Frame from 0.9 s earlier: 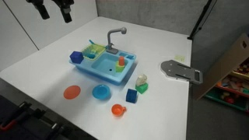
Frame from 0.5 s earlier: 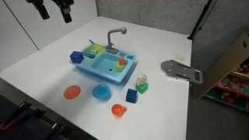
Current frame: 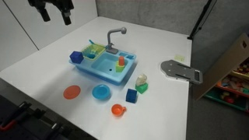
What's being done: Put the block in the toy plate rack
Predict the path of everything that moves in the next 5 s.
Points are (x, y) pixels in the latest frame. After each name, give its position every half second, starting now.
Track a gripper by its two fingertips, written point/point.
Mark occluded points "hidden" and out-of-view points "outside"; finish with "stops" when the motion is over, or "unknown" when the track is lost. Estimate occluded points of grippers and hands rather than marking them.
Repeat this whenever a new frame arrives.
dark blue block: (77, 57) (77, 57) (77, 57) (77, 57) (77, 57) (77, 58) (77, 58) (76, 57) (77, 56) (83, 49) (86, 45)
gripper: (68, 25)/(49, 22) (71, 30)/(55, 27) (76, 41)/(62, 38) (78, 57)/(65, 53) (77, 62)/(65, 58) (78, 61)/(65, 57) (79, 58)/(66, 55) (81, 58)/(69, 56) (81, 59)/(74, 58) (86, 51)/(80, 50) (89, 48)/(83, 46)

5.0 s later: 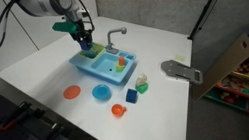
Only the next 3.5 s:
dark blue block: (86, 45) (89, 51) (91, 55) stops
gripper: (89, 48)/(83, 46) (93, 54)/(86, 53) (95, 55)/(85, 53) (94, 51)/(84, 48) (91, 47)/(80, 44) (86, 44)/(73, 40) (79, 39)/(64, 35) (69, 18)/(52, 14)

